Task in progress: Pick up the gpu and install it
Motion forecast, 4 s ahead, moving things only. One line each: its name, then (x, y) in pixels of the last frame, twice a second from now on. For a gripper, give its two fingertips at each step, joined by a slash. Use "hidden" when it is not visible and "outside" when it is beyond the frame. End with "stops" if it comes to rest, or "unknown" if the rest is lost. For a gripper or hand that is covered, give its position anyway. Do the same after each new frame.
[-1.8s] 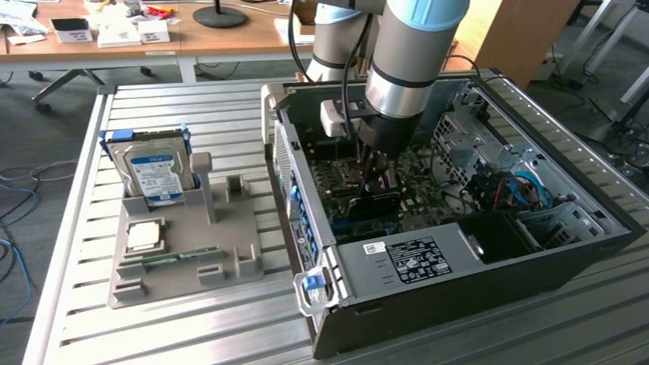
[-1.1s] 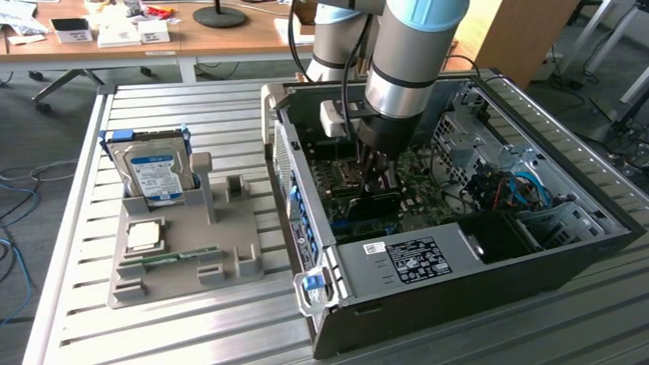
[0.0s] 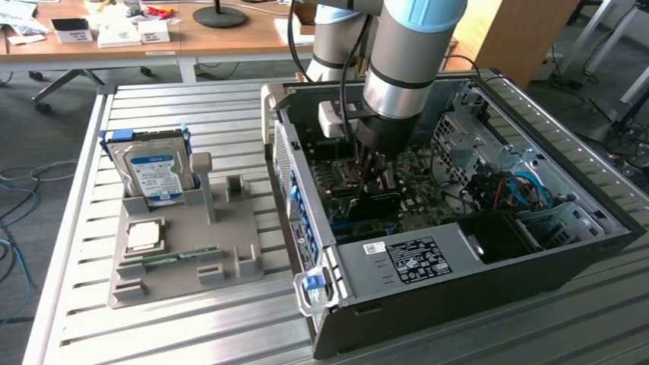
gripper: (365, 195)/(365, 196) (364, 196)/(364, 196) (364, 196)/(364, 196) (364, 195)/(364, 196) (365, 191)/(366, 192) (367, 185)/(367, 185) (370, 176)/(370, 177) (373, 167)/(373, 167) (374, 162)/(374, 163)

